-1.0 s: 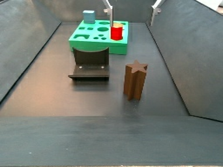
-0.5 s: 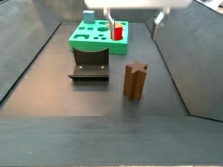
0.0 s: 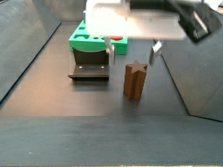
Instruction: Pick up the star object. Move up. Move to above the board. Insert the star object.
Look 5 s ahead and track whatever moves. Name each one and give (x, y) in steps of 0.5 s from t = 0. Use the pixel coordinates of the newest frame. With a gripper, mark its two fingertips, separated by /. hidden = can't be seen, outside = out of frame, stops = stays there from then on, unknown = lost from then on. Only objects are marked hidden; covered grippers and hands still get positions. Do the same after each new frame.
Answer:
brown star-shaped peg: (135, 81) (137, 80) (138, 79) (140, 78) (142, 68) (144, 54) (148, 30) (152, 8) (153, 0) hidden hidden
gripper: (116, 63)/(148, 64) (127, 76)/(146, 77) (131, 76)/(145, 77) (132, 75)/(146, 76) (133, 64)/(148, 65) (135, 49)/(151, 50) (138, 23)/(157, 25) outside outside outside outside

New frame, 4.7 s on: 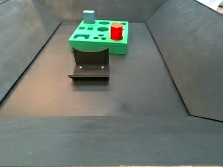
brown star-shaped peg: hidden hidden hidden hidden hidden hidden (118, 7) (118, 14) (118, 18) (118, 22) (117, 27)
gripper: outside outside outside outside outside outside (111, 2)/(120, 3) (112, 9)/(121, 10) (112, 13)/(121, 14) (112, 18)/(120, 19) (112, 23)/(120, 25)

